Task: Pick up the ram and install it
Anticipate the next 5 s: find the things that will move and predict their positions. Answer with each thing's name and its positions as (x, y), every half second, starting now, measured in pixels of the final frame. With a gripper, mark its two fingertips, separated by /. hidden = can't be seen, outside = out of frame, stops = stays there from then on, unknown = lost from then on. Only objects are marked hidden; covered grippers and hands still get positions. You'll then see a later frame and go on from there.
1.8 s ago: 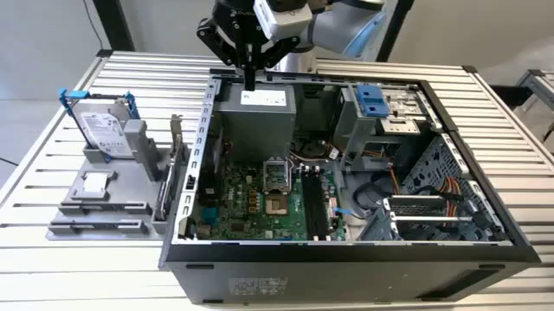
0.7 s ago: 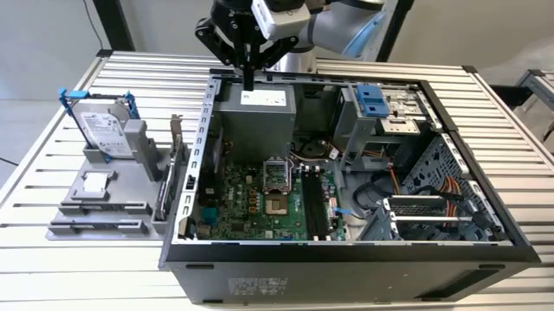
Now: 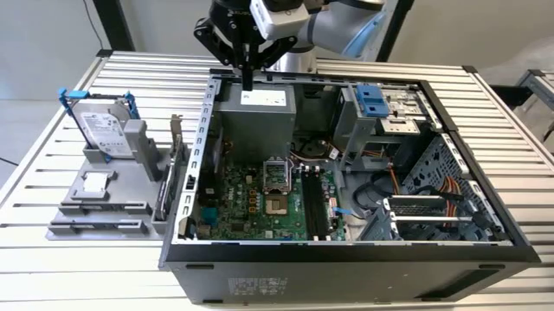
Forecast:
gripper: (249, 87)/(249, 87) (248, 87)/(248, 87) (246, 87)/(246, 87) (243, 87)/(243, 87) (241, 87)/(241, 87) (238, 87)/(238, 87) (236, 87)/(236, 87) (234, 87)/(234, 87) (232, 87)/(232, 87) (230, 87)/(230, 87) (227, 86)/(227, 86)

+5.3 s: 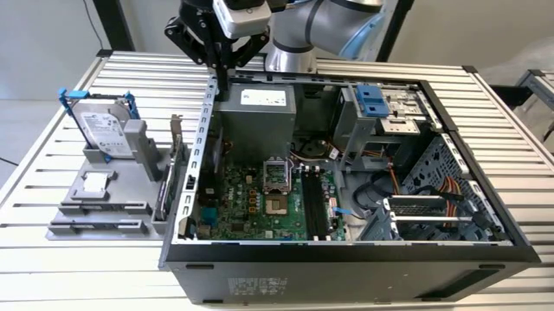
gripper: (226, 86)/(226, 86) (224, 86)/(224, 86) (221, 86)/(221, 86) (219, 86)/(219, 86) (216, 86)/(216, 86) (214, 86)/(214, 86) (211, 86)/(211, 86) (209, 86)/(209, 86) (206, 86)/(206, 86) (204, 86)/(204, 86) (202, 86)/(202, 86)

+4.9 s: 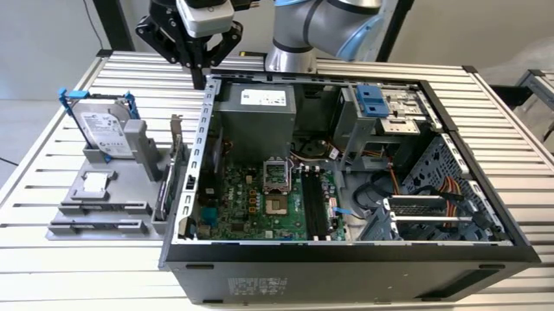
gripper: (202, 86)/(202, 86) (200, 86)/(200, 86) (197, 86)/(197, 86) (195, 85)/(195, 85) (192, 85)/(192, 85) (190, 85)/(190, 85) (187, 85)/(187, 85) (185, 85)/(185, 85) (183, 85)/(183, 85) (180, 85)/(180, 85) (178, 85)/(178, 85)

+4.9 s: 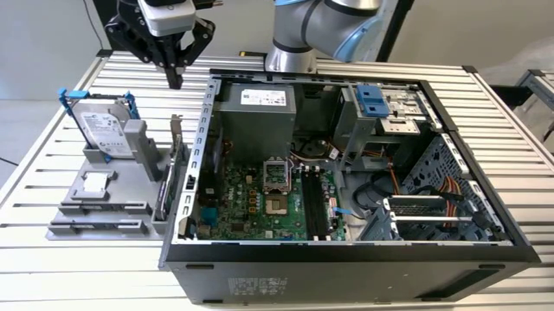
gripper: (178, 85)/(178, 85) (176, 85)/(176, 85) (174, 85)/(174, 85) (171, 85)/(171, 85) (168, 85)/(168, 85) (166, 85)/(166, 85) (163, 85)/(163, 85) (161, 84)/(161, 84) (158, 84)/(158, 84) (156, 84)/(156, 84) (153, 84)/(153, 84)

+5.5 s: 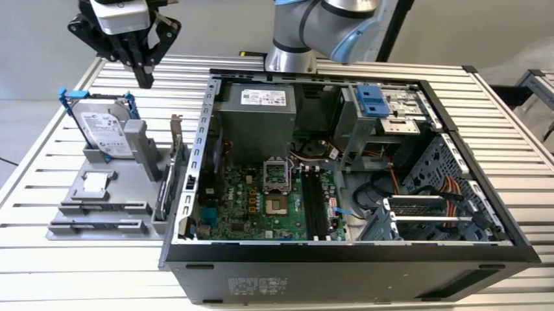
gripper: (149, 84)/(149, 84) (145, 84)/(145, 84) (142, 84)/(142, 84) (139, 84)/(139, 84) (136, 84)/(136, 84) (133, 84)/(133, 84) (130, 84)/(130, 84) (127, 83)/(127, 83) (125, 83)/(125, 83) (122, 83)/(122, 83) (120, 83)/(120, 83)

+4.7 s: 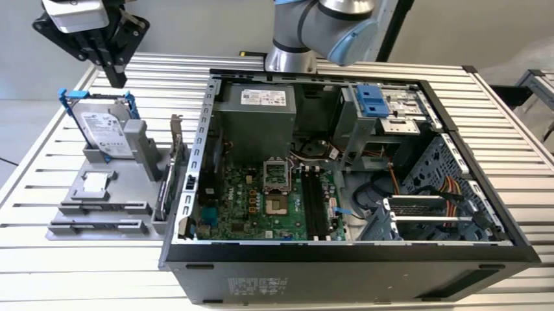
gripper: (121, 83)/(121, 83) (119, 83)/(119, 83) (116, 83)/(116, 83) (113, 83)/(113, 83) (110, 83)/(110, 83) (108, 83)/(108, 83) (105, 83)/(105, 83) (103, 83)/(103, 83) (100, 83)/(100, 83) (96, 82)/(96, 82) (93, 82)/(93, 82)

